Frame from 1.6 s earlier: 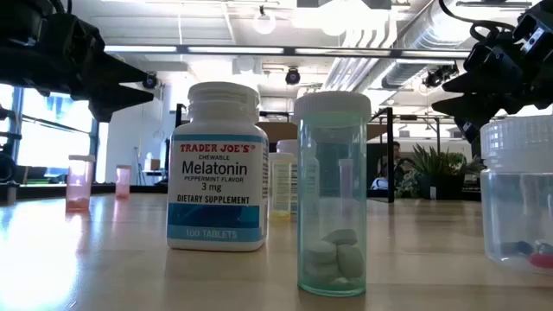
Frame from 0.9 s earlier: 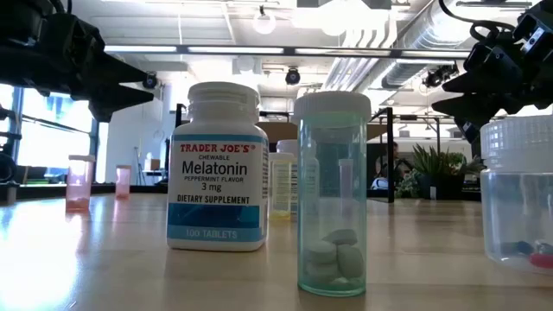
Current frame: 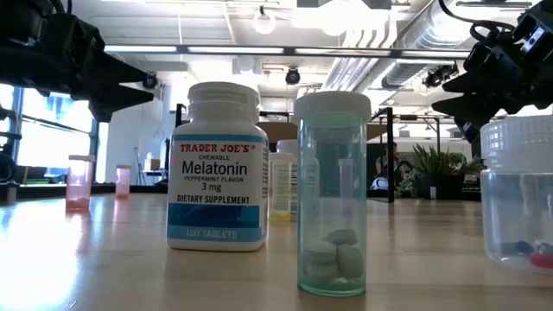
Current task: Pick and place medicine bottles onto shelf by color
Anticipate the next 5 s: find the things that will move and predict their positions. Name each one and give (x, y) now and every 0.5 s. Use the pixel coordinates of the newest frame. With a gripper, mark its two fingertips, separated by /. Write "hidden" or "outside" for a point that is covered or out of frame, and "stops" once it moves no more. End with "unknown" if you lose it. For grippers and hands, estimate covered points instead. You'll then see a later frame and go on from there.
robot's left gripper: (155, 98)/(150, 80) (155, 98)/(150, 80) (155, 98)/(150, 80) (155, 98)/(150, 80) (155, 99)/(150, 79) (156, 90)/(151, 69) (158, 71)/(151, 46) (155, 49)/(149, 20) (143, 5)/outside outside outside

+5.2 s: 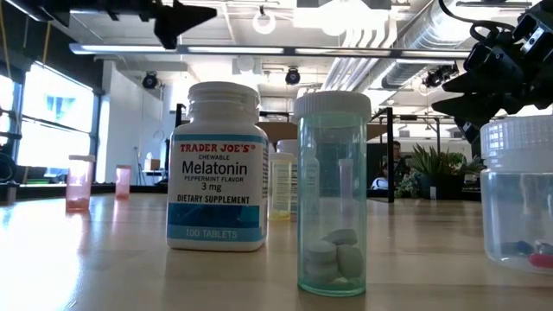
small white labeled bottle: (297, 178) (297, 178) (297, 178) (297, 178) (297, 178) (297, 178) (297, 175) (296, 171) (296, 166) (277, 121) (259, 76)
robot's left gripper: (220, 13)/outside outside (286, 33)/(290, 5) (297, 96)/(302, 78) (299, 135)/(303, 124) (298, 157)/(302, 148) (299, 156)/(304, 148) (300, 155)/(303, 150) (302, 138)/(306, 131) (292, 66)/(299, 56) (257, 50)/(263, 45)

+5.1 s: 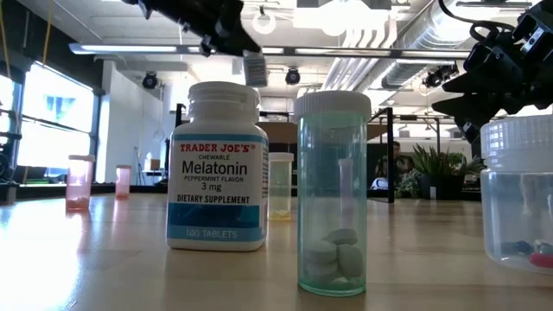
small white labeled bottle: (255, 67) (228, 91) hidden hidden hidden hidden hidden hidden hidden hidden hidden
robot's left gripper: (251, 56)/(257, 52) (227, 81)/(232, 77) (230, 101)/(235, 98) (233, 106)/(238, 102) (229, 102)/(239, 97) (224, 74)/(234, 66) (237, 36)/(240, 19) outside outside outside outside
robot's right gripper: (443, 92)/(433, 109) (443, 92)/(433, 109) (443, 92)/(433, 109) (443, 92)/(433, 109) (443, 92)/(433, 109) (443, 92)/(433, 109) (443, 92)/(433, 109) (443, 92)/(433, 109) (442, 91)/(433, 109) (440, 88)/(435, 110) (450, 30)/(440, 55)

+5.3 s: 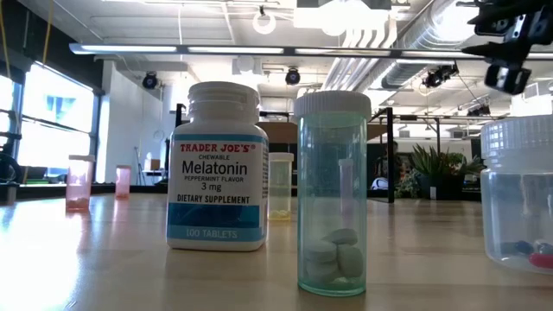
amber pill bottle: hidden hidden hidden hidden hidden hidden hidden (466, 118) (382, 50) (358, 30) (360, 57)
robot's left gripper: outside outside outside outside outside outside outside outside (237, 26)/(236, 2) (230, 41)/(235, 16) (212, 61)/(224, 39)
robot's right gripper: (468, 28)/(463, 53) (482, 52)/(488, 72) (502, 103)/(518, 115) (517, 133)/(537, 140) (523, 157)/(542, 160) (526, 168)/(543, 169) (530, 166)/(537, 167) (465, 102)/(472, 106) (386, 37)/(392, 43) (362, 20)/(366, 24) (362, 31)/(365, 34)

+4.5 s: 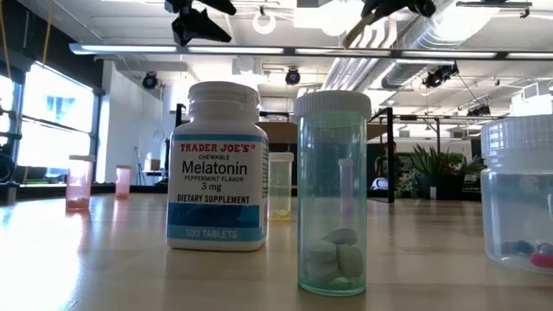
amber pill bottle: (358, 30) (360, 57) (362, 84) hidden hidden hidden hidden hidden hidden hidden hidden
robot's left gripper: (230, 41)/(235, 16) (212, 61)/(224, 39) (211, 62)/(224, 40) (211, 62)/(224, 40) (211, 62)/(224, 40) (211, 62)/(224, 40) (211, 62)/(224, 40) (211, 62)/(224, 40) (183, 65)/(191, 43) (131, 80)/(127, 60) (92, 123)/(82, 114)
robot's right gripper: (362, 20)/(366, 24) (362, 31)/(365, 34) (364, 73)/(367, 75) (361, 95)/(362, 96) (361, 96)/(363, 98) (362, 97)/(364, 99) (362, 97)/(365, 100) (351, 83)/(355, 86) (341, 58)/(344, 62) (339, 46)/(342, 50) (339, 46)/(343, 50)

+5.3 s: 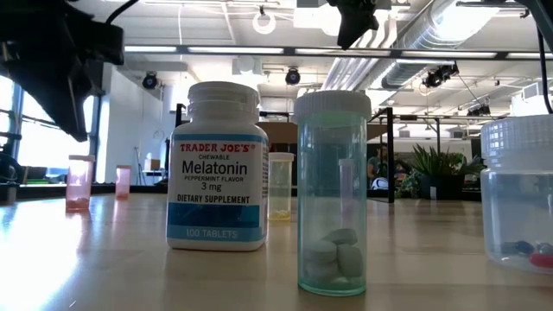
pink pill bottle: (79, 183) (79, 183) (79, 183) (79, 183) (88, 168) (171, 85) (215, 40) (222, 44) (213, 80) hidden hidden
robot's left gripper: (86, 144)/(77, 137) (90, 167)/(87, 163) (91, 169)/(88, 167) (92, 173)/(89, 172) (101, 160)/(99, 158) (180, 78)/(182, 72) (215, 35)/(219, 31) (221, 40)/(227, 36) (214, 86)/(220, 84) (218, 102)/(224, 101) (219, 102)/(225, 100)

